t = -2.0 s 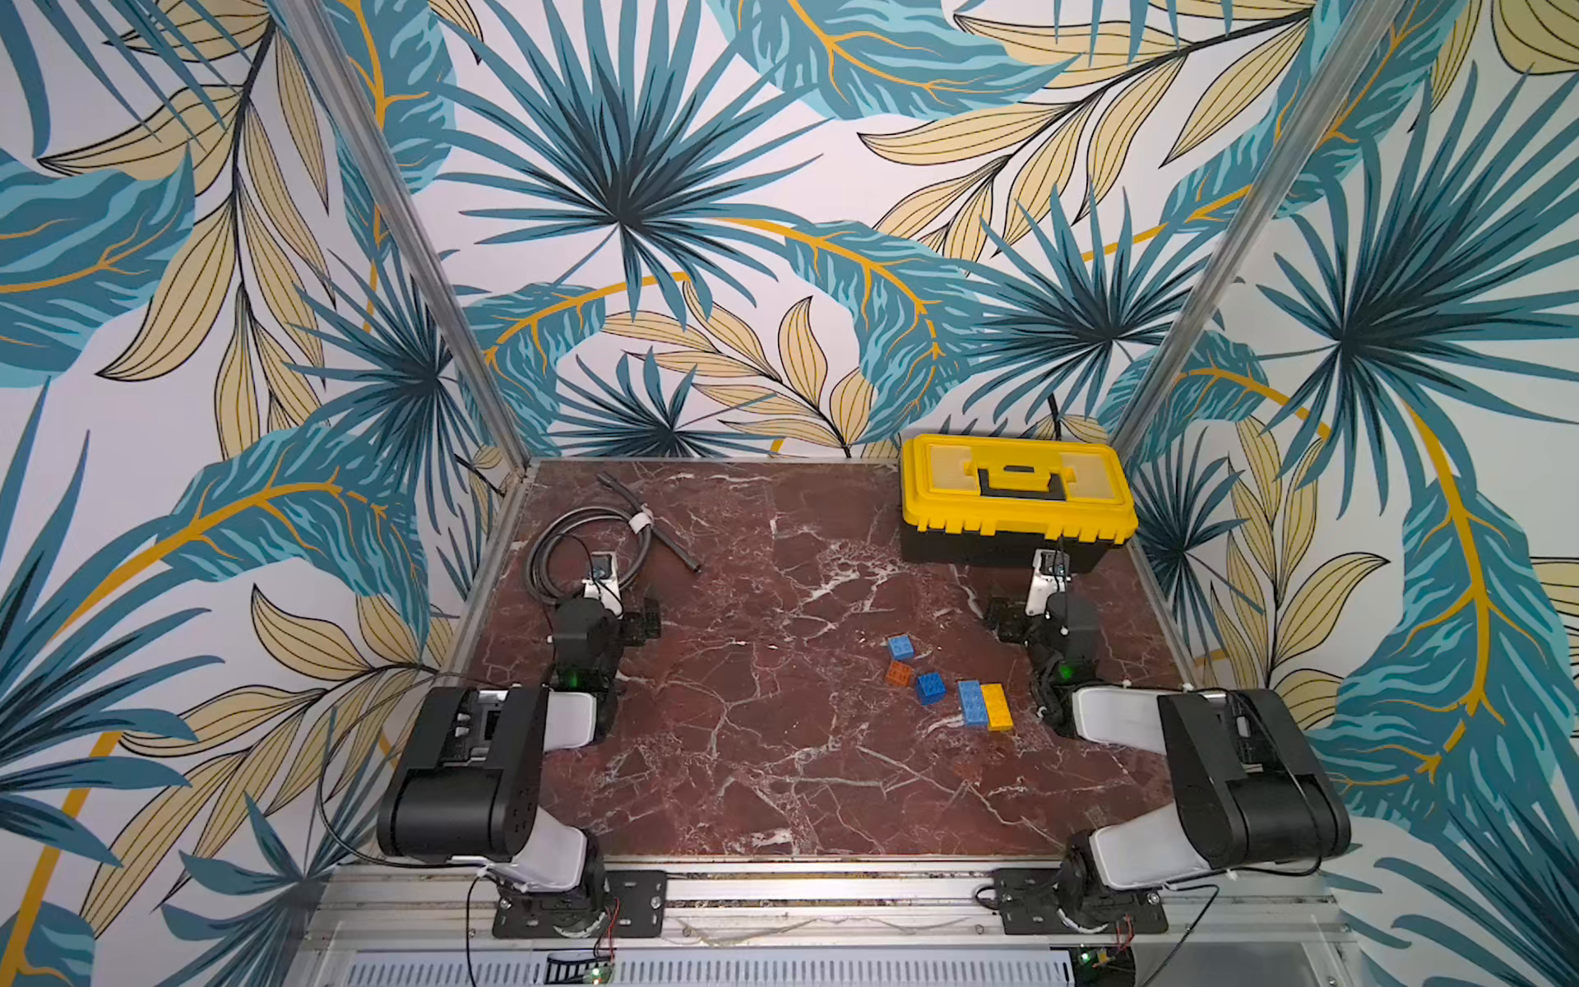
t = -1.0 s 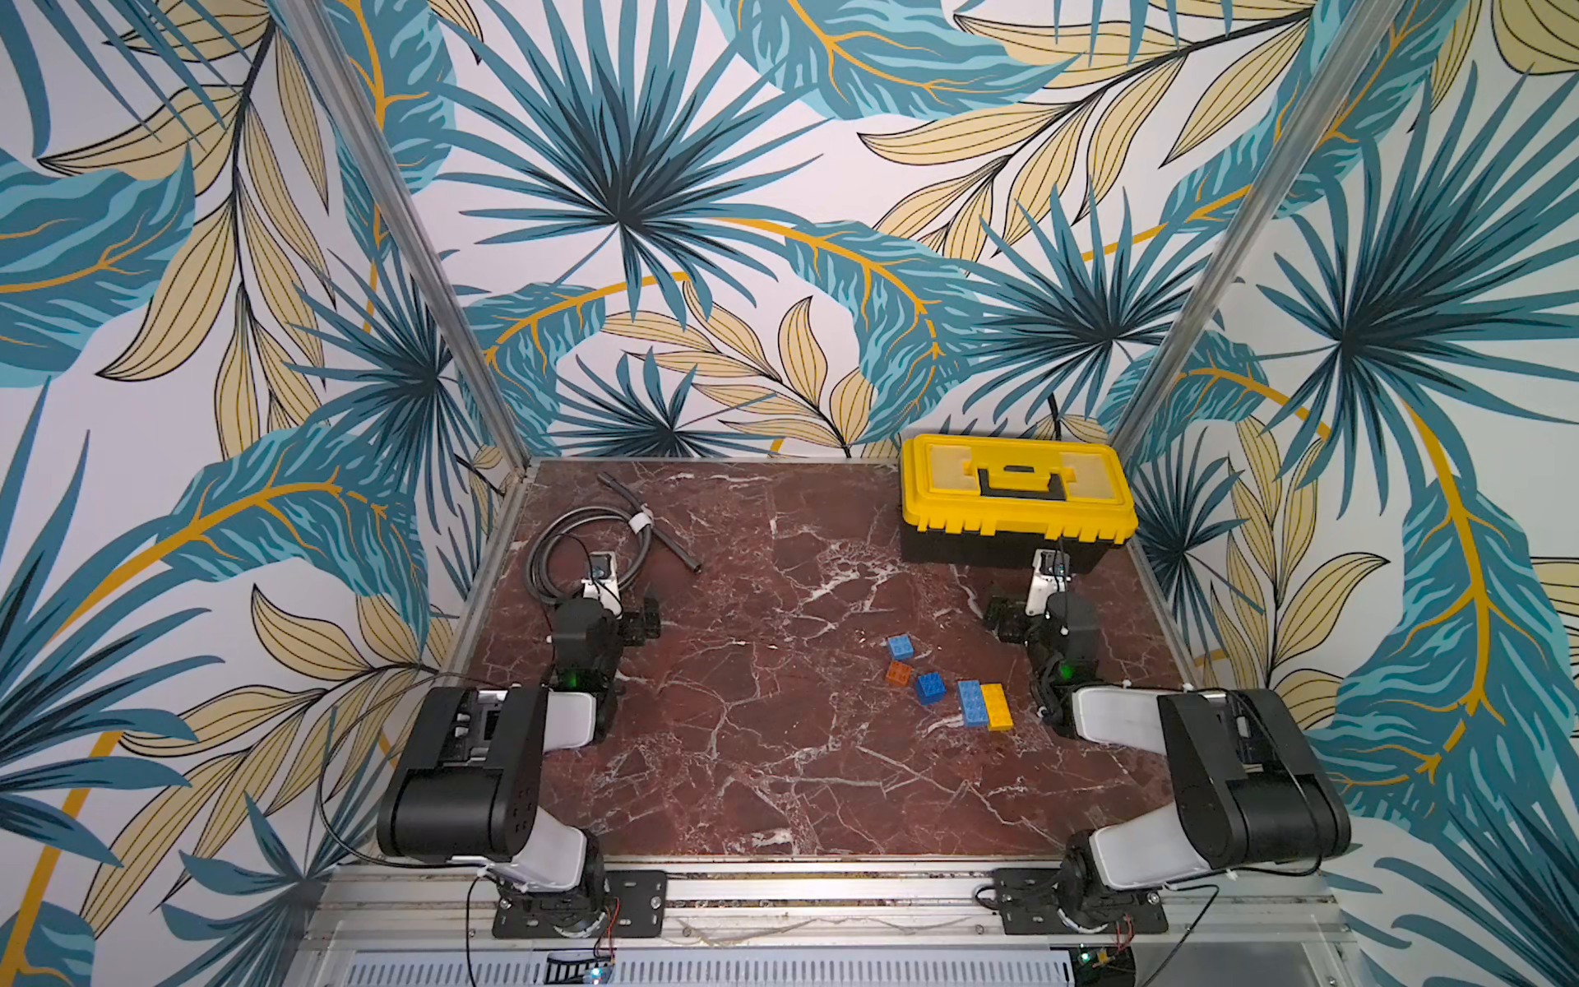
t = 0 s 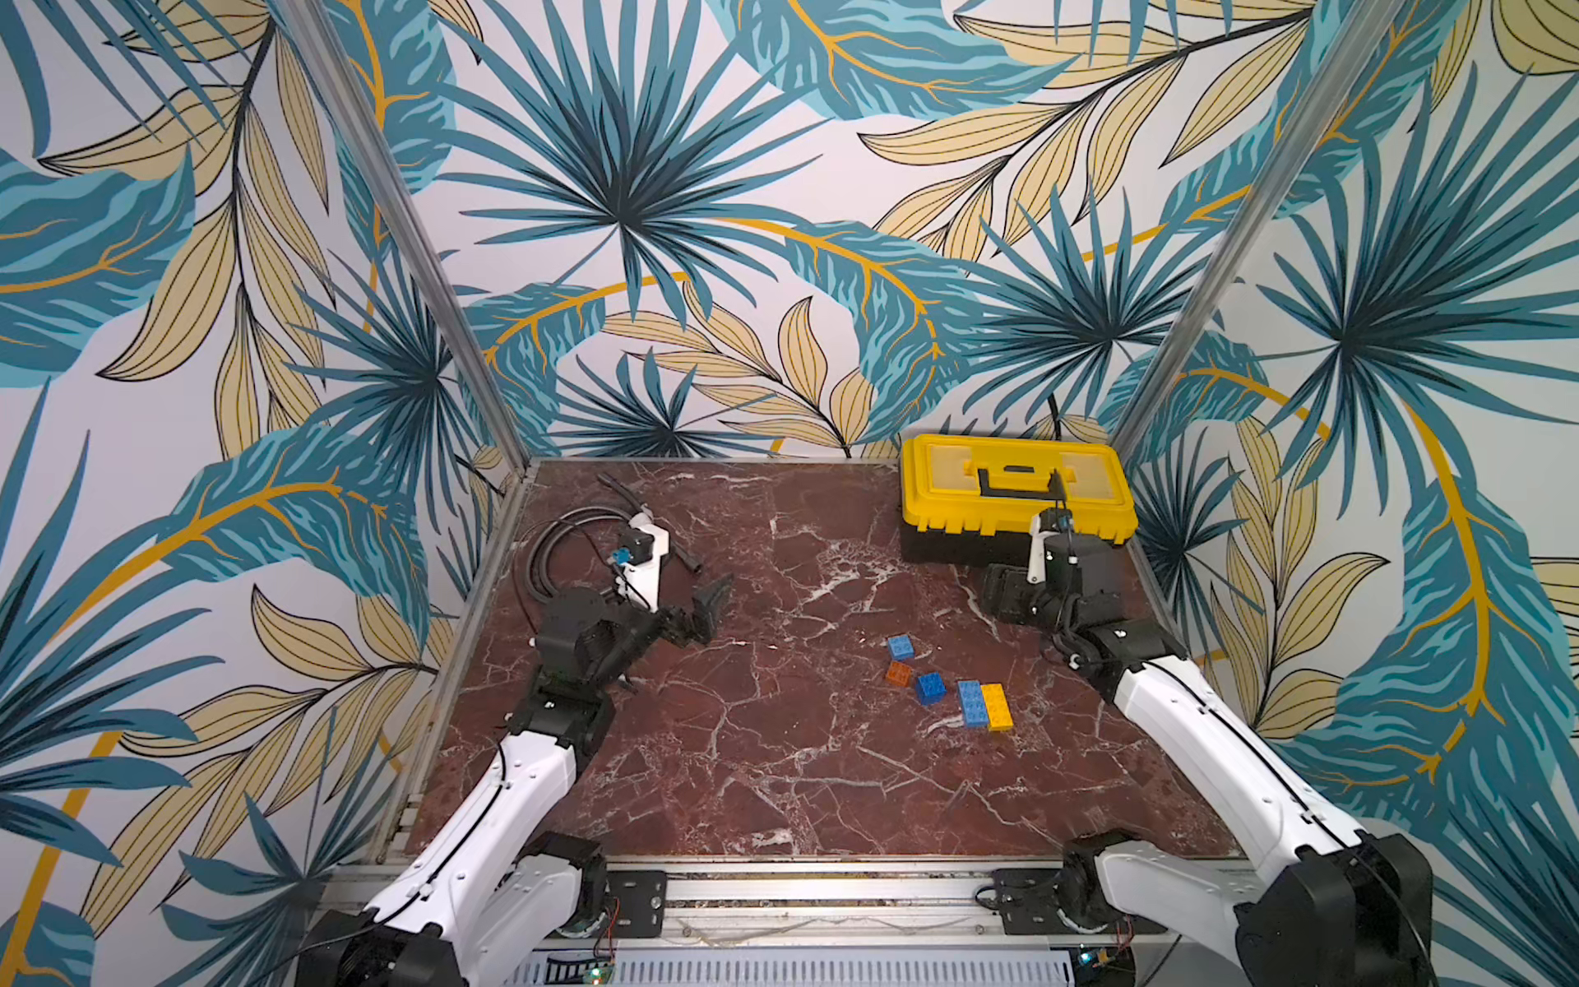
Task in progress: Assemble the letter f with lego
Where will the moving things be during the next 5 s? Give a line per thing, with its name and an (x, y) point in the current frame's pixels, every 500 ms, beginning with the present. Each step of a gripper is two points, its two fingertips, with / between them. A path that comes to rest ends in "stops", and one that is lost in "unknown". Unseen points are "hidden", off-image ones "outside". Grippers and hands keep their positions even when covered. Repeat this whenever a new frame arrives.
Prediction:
dark blue square lego brick: (930, 686) (930, 686) (930, 686) (930, 686) hidden hidden hidden hidden (862, 658) stops
robot's left gripper: (678, 553)/(731, 578) (791, 652)/(829, 695) (790, 683)/(829, 730) (787, 699)/(826, 746) (790, 690)/(828, 741) (796, 686)/(833, 738) stops
robot's right gripper: (984, 576)/(1037, 581) (939, 637)/(985, 637) (929, 668)/(966, 666) (916, 683)/(948, 679) (917, 691)/(941, 687) (923, 685)/(941, 682) (904, 652)/(922, 647) (873, 652)/(888, 644) (857, 659)/(871, 650) (848, 656)/(862, 646) (845, 653)/(865, 639)

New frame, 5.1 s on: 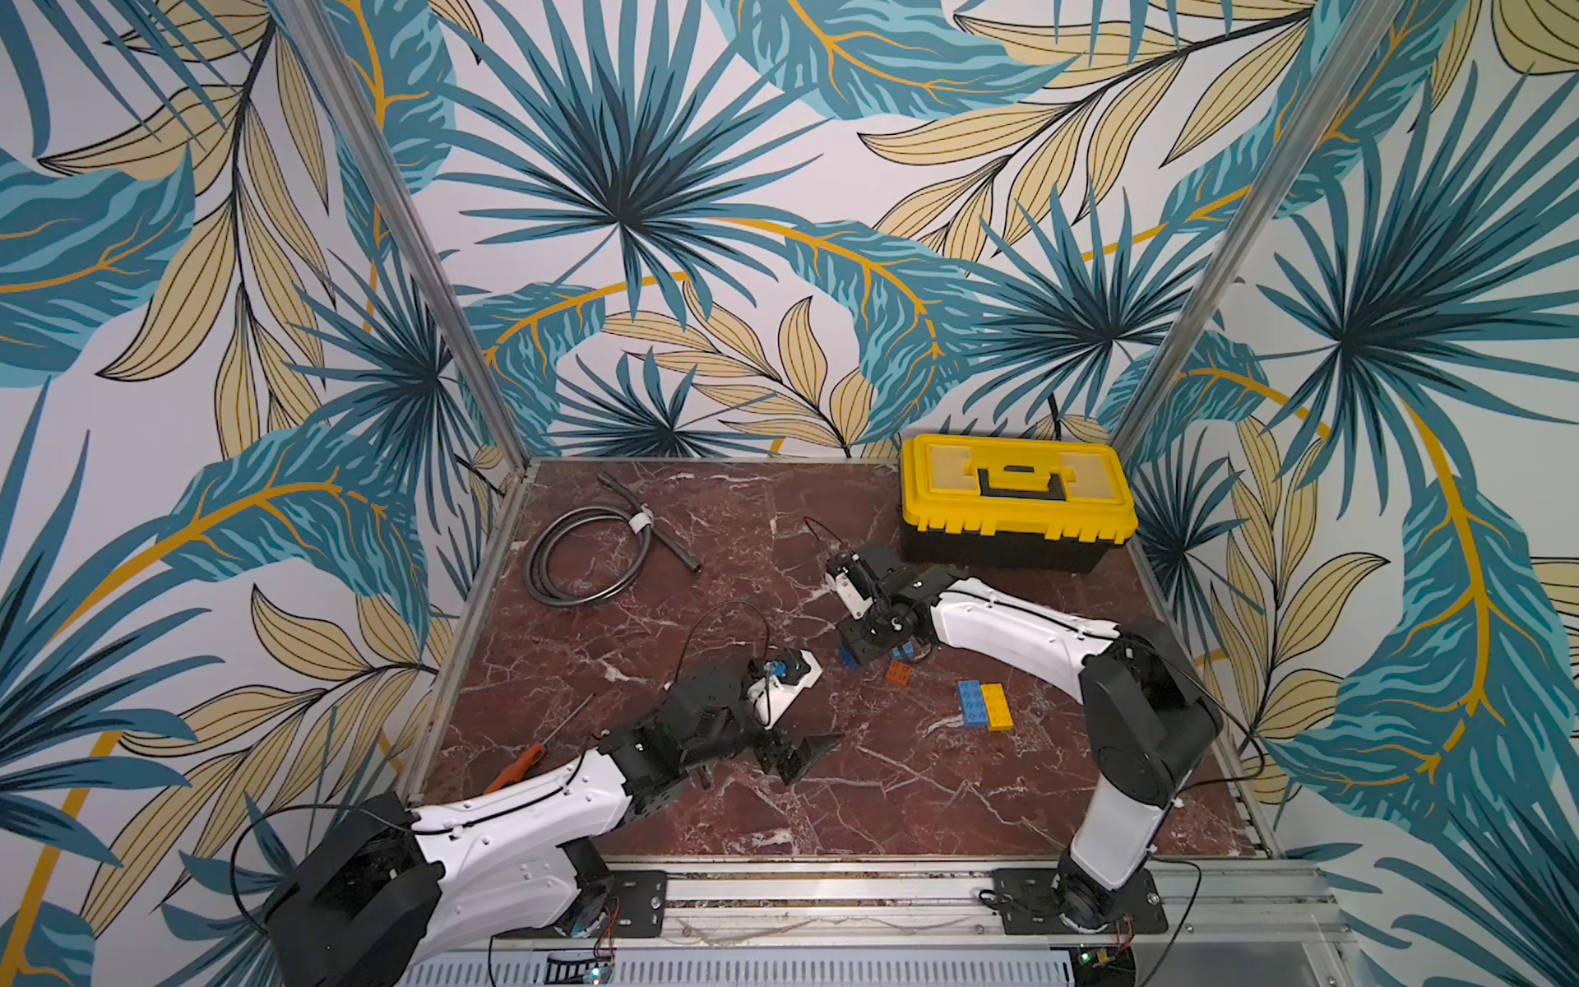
long light blue lego brick: (972, 703) (972, 703) (972, 703) (972, 703) (972, 703) (972, 703) (970, 703) (960, 701) (952, 689) (940, 665) (928, 642)
robot's left gripper: (806, 681)/(841, 738) (823, 687)/(857, 738) (822, 679)/(860, 725) (816, 671)/(856, 718) (814, 671)/(854, 719) (813, 673)/(853, 720) (813, 672)/(853, 719) (813, 671)/(853, 718) (812, 672)/(852, 720) (812, 673)/(852, 721) (782, 665)/(825, 705)
robot's right gripper: (846, 645)/(869, 631) (908, 657)/(941, 646) (950, 702)/(986, 696) (956, 704)/(984, 702) (955, 703)/(983, 702) (953, 707)/(976, 705) (947, 707)/(975, 704) (943, 702)/(968, 700) (942, 695)/(964, 693) (939, 688)/(958, 686) (916, 637)/(934, 632)

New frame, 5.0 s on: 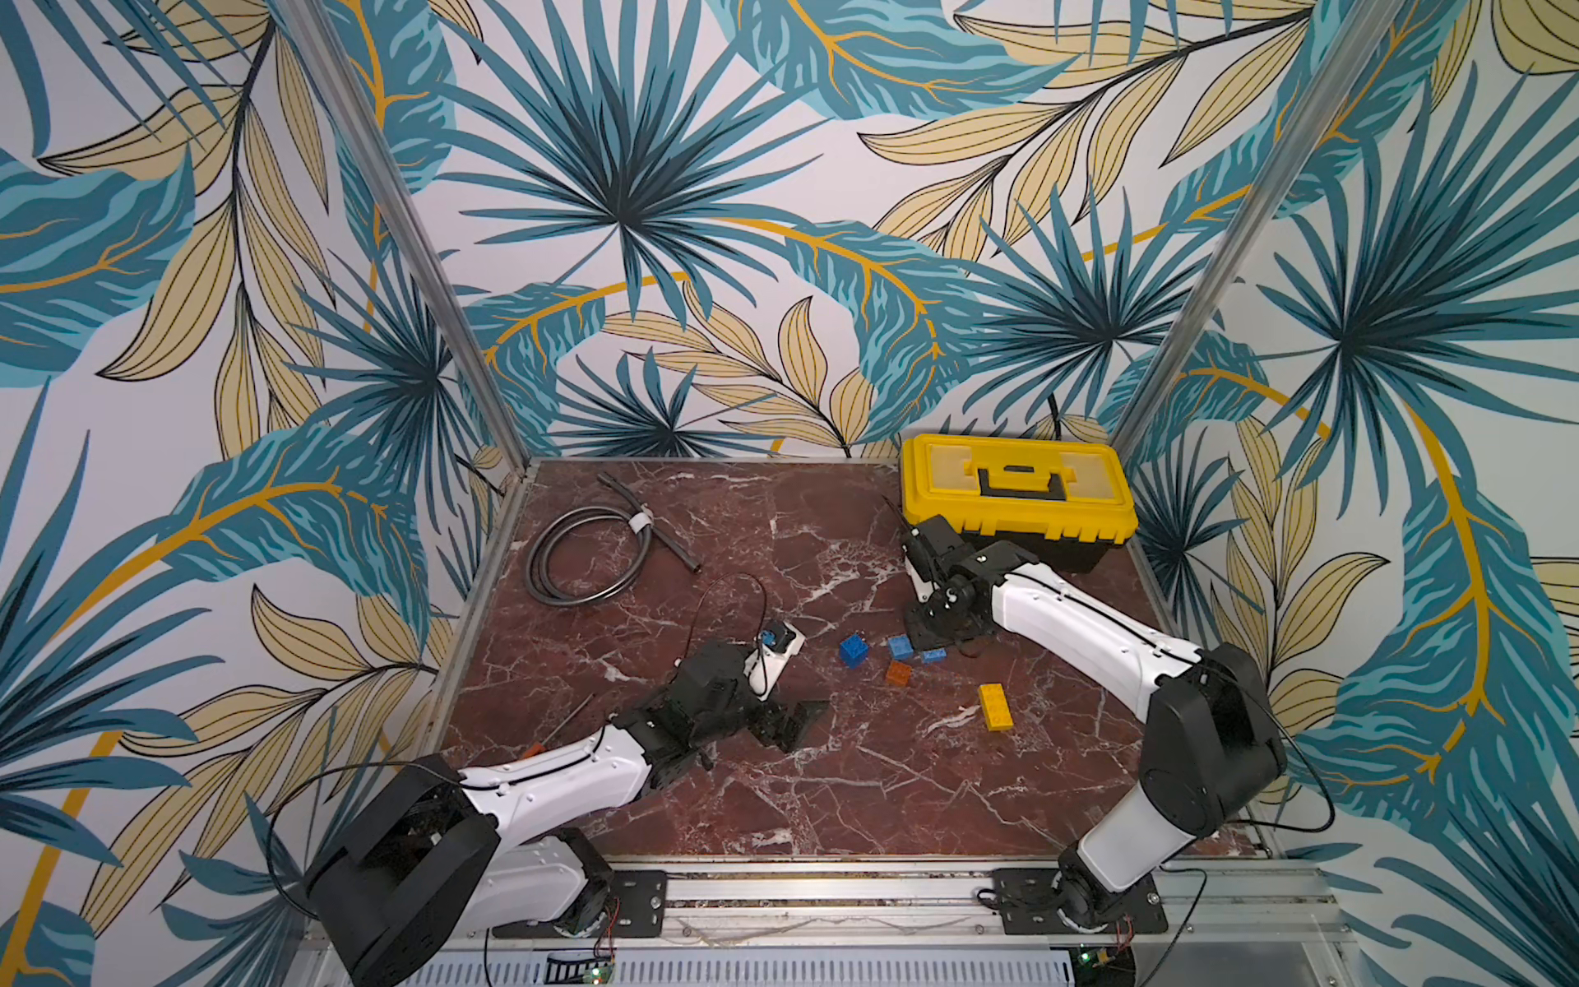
long light blue lego brick: (928, 642) (892, 635) (868, 635) (860, 637) stops
robot's right gripper: (916, 637)/(935, 632) (875, 629)/(892, 622) (849, 633)/(864, 623) (849, 641)/(862, 629) stops

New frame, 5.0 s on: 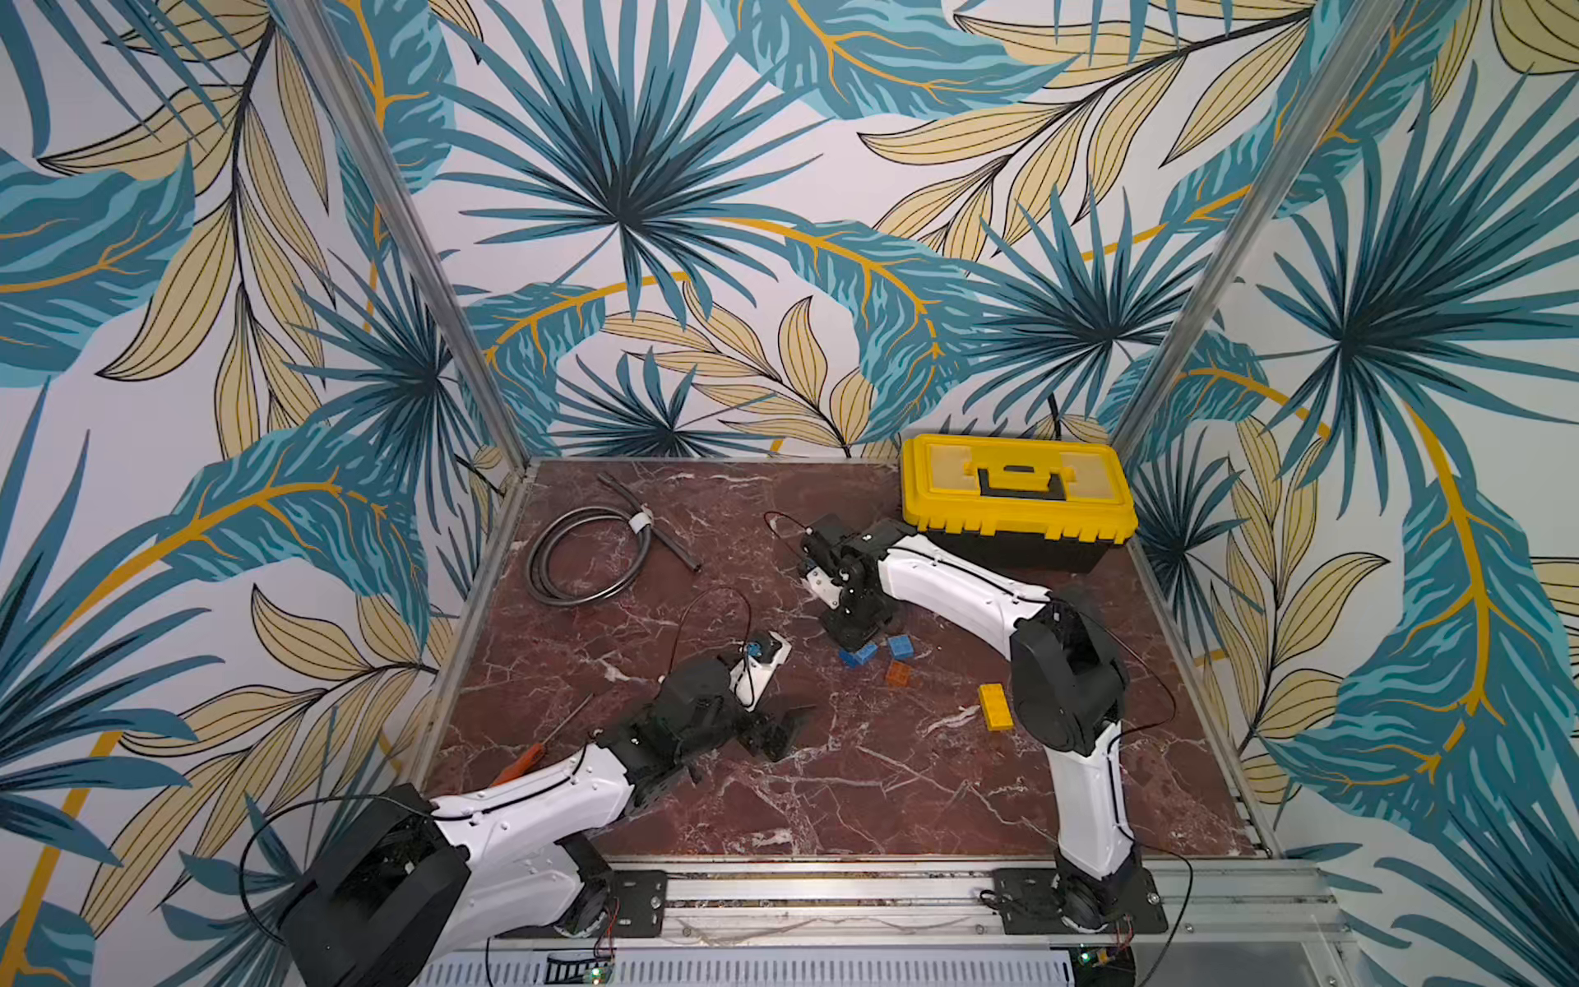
robot's left gripper: (768, 669)/(812, 710) (768, 668)/(813, 708) (780, 666)/(822, 708) (793, 673)/(831, 719) (825, 693)/(860, 742) (823, 689)/(861, 736) (822, 688)/(861, 736) (799, 691)/(840, 738) (769, 697)/(814, 740) stops
robot's right gripper: (846, 647)/(859, 635) (846, 643)/(860, 632) (846, 643)/(866, 629) (850, 627)/(877, 610) (889, 645)/(918, 631) (892, 648)/(917, 638) (892, 649)/(914, 640) (893, 651)/(914, 643) (891, 650)/(908, 643) (891, 641)/(908, 634) (887, 618)/(904, 609)

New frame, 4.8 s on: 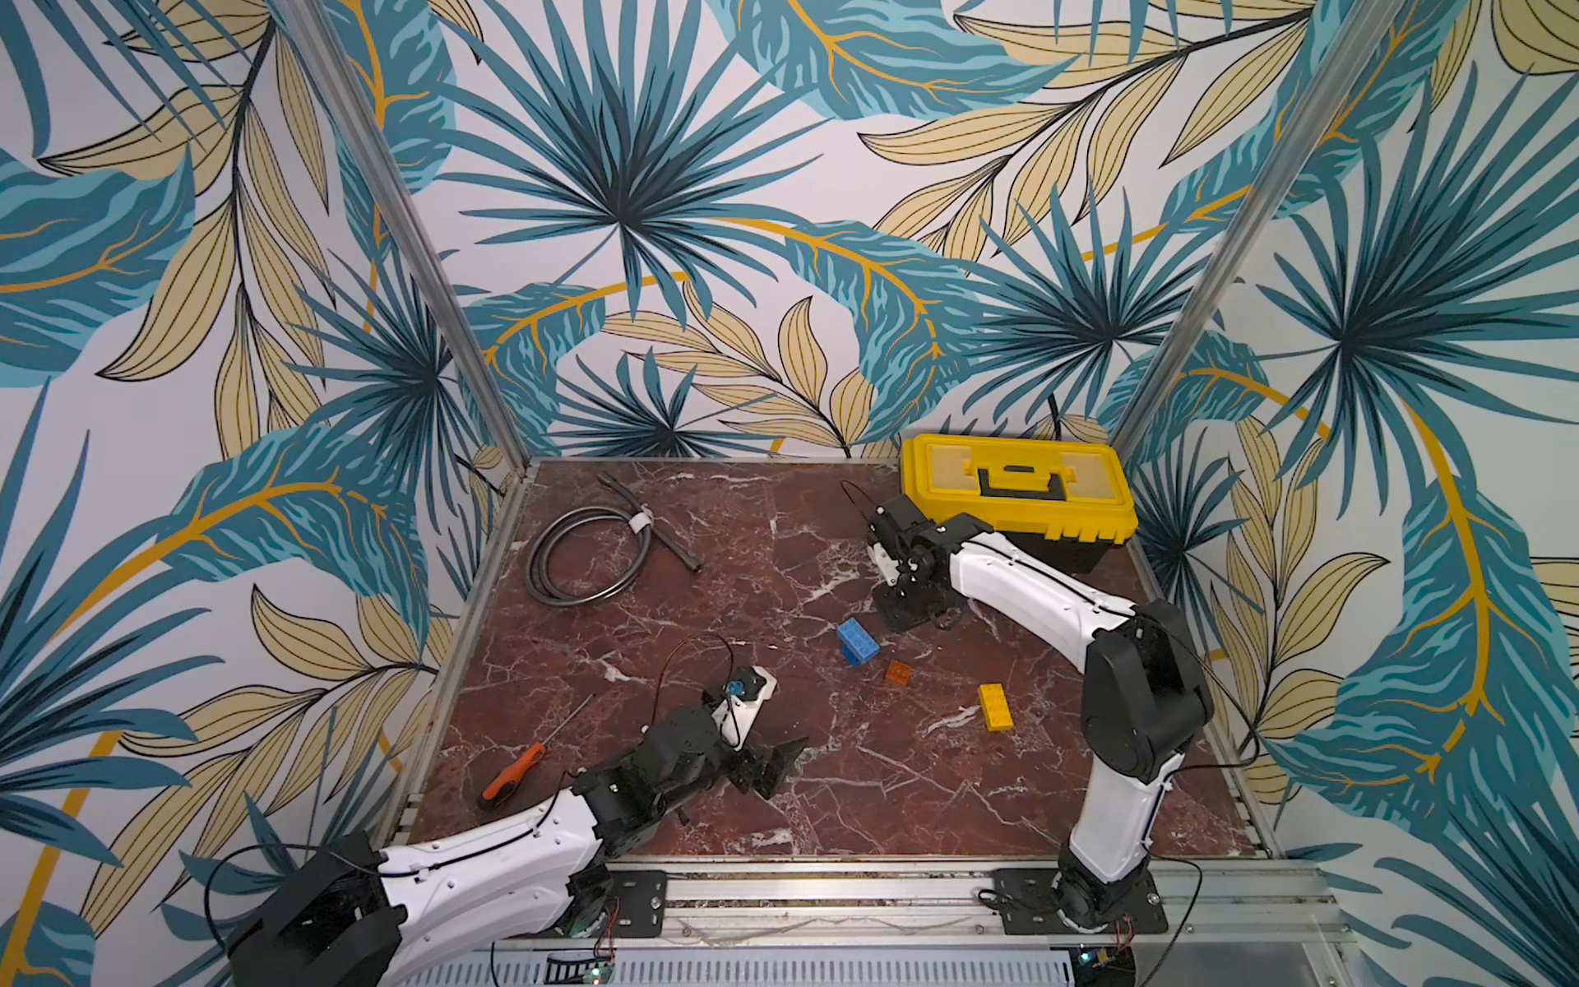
robot's right gripper: (892, 622)/(909, 614) (875, 625)/(891, 615) (860, 629)/(874, 618) (856, 636)/(870, 625) stops

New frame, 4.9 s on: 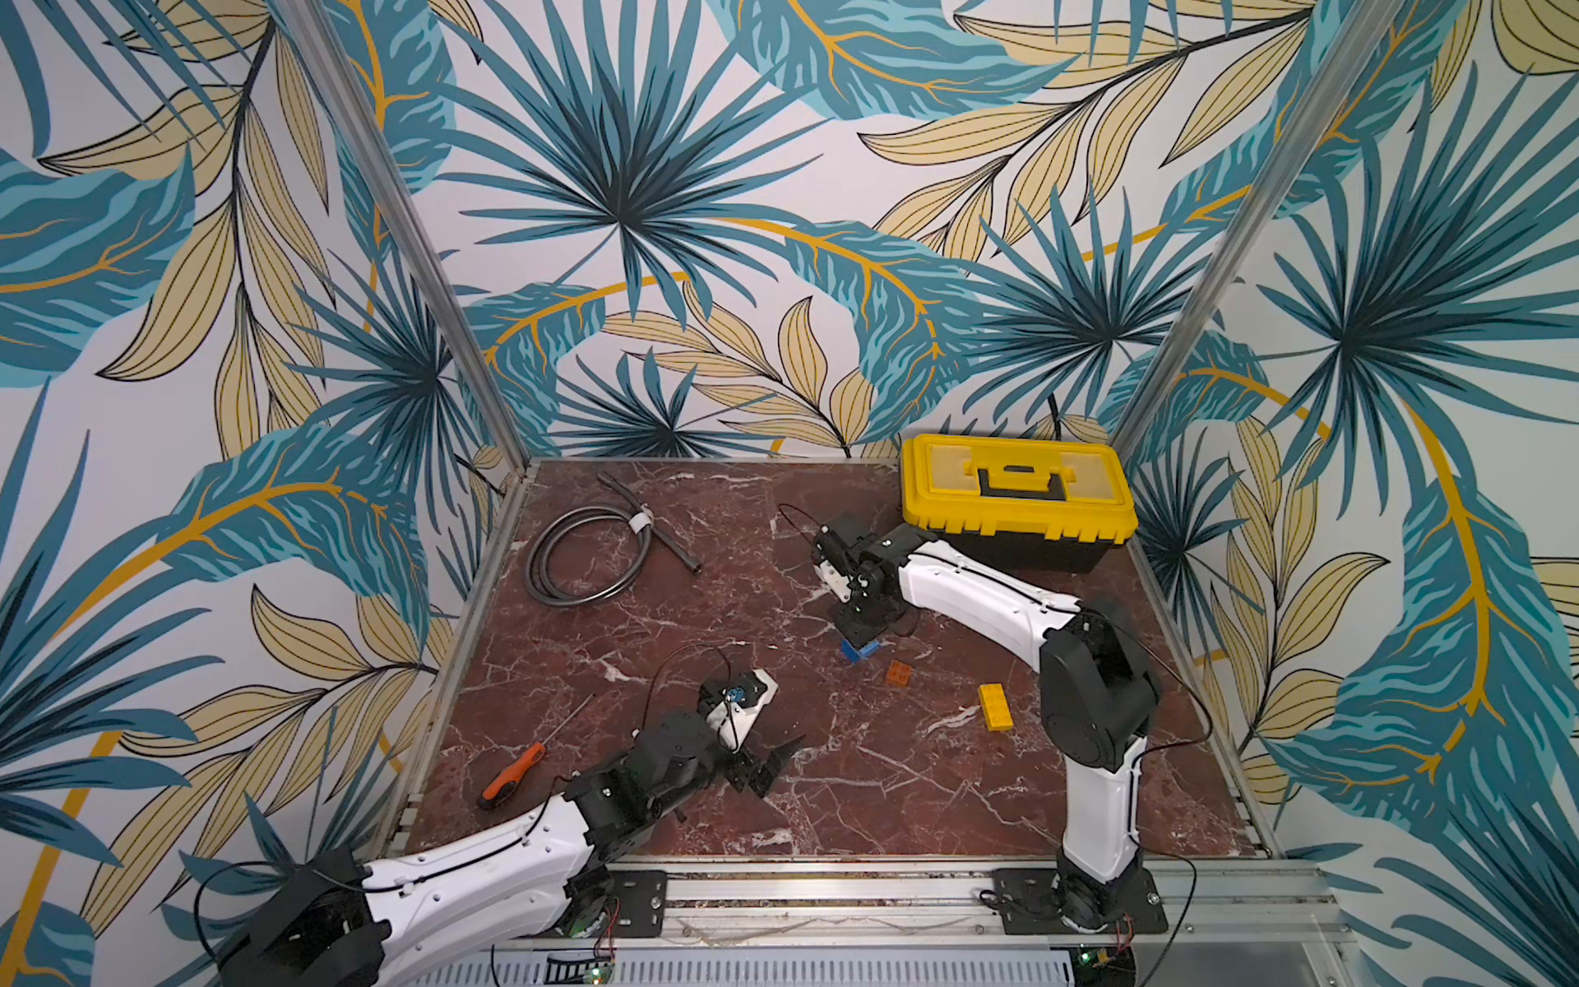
robot's right gripper: (850, 636)/(871, 620) (850, 619)/(876, 601) (882, 662)/(909, 645) (884, 679)/(914, 663) (886, 673)/(916, 658) (891, 667)/(919, 654) (889, 668)/(914, 658) (893, 672)/(914, 664) (897, 677)/(917, 669) (903, 672)/(920, 665) (894, 630)/(911, 621)

